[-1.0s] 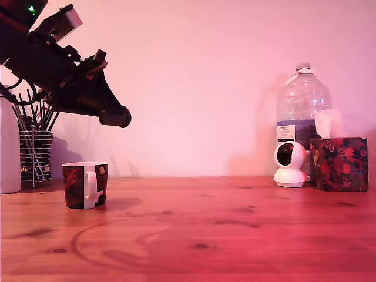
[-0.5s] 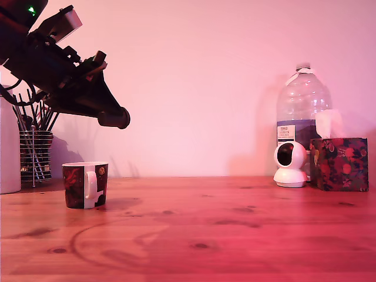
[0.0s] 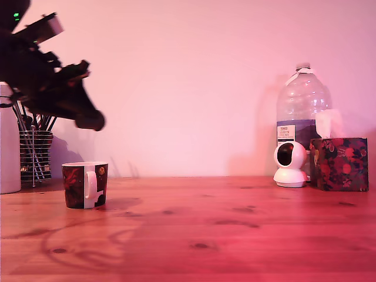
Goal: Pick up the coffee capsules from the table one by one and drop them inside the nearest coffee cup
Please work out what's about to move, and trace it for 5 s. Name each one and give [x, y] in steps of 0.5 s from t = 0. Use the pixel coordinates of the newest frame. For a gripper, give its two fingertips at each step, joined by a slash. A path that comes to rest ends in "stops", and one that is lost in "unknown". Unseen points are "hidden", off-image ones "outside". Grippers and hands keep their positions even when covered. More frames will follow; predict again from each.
dark coffee capsule: [90, 120] [59, 121] [57, 127] [67, 137] [82, 149] [84, 156] [81, 156] hidden hidden hidden hidden
gripper: [89, 120]/[99, 117] [57, 120]/[67, 118] [54, 125]/[64, 123] [63, 148]/[73, 145] [84, 151]/[94, 149] [81, 155]/[91, 154] [78, 156]/[89, 155] [69, 157]/[95, 155] [77, 116]/[84, 115] [35, 97]/[35, 97] outside

